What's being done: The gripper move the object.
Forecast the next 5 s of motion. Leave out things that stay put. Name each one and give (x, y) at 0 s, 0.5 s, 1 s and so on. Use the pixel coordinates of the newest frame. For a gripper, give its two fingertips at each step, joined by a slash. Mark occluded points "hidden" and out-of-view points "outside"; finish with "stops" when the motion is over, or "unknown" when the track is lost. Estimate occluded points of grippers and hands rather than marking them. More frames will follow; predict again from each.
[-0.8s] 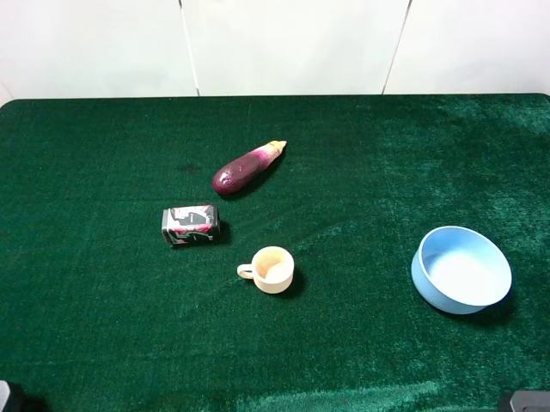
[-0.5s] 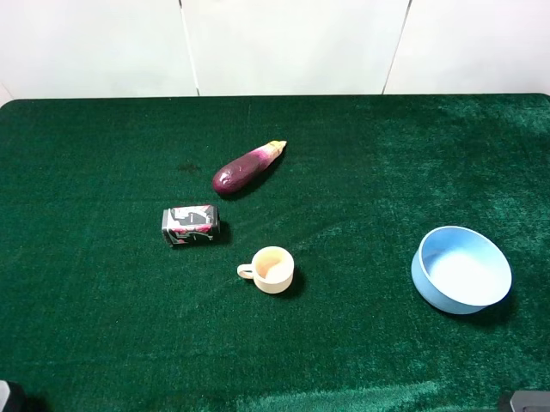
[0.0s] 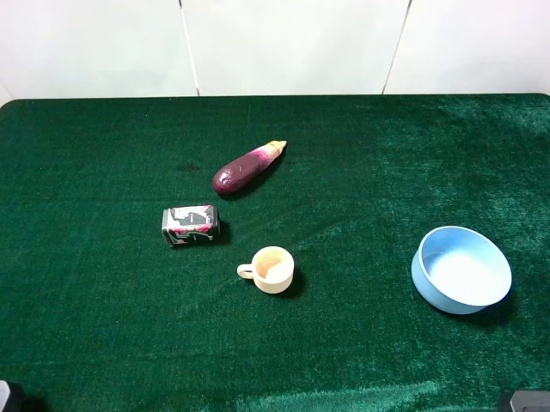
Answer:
purple eggplant: (247, 168) (247, 168) (247, 168) (247, 168) (247, 168) (247, 168) (247, 168) (247, 168) (247, 168) (252, 170) (260, 172)
black robot gripper: outside outside outside (431, 139)/(419, 126) (354, 138)/(343, 131) (303, 144)/(297, 137) (264, 165)/(262, 147) (247, 183)/(245, 157) (242, 196)/(239, 167) (243, 200)/(237, 173) (245, 198)/(239, 176)

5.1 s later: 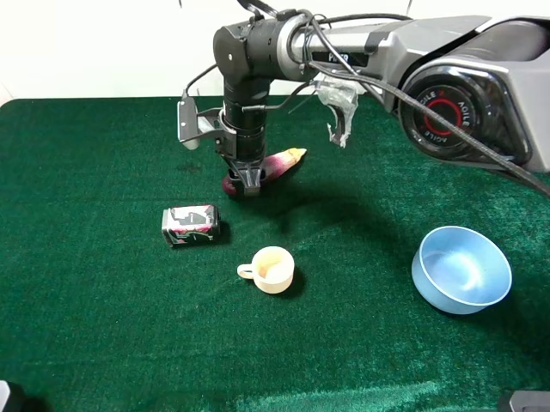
purple eggplant: (261, 173) (284, 141) (357, 138) (429, 177) (428, 198) (425, 207) stops
black robot gripper: (246, 197)/(240, 177) (265, 168)/(259, 148) (333, 165)/(329, 145) (396, 199)/(394, 178) (397, 218)/(396, 197) (396, 226)/(395, 205) (393, 230)/(394, 204) (387, 234)/(392, 197) (390, 187)/(394, 162) (421, 159)/(412, 146) outside

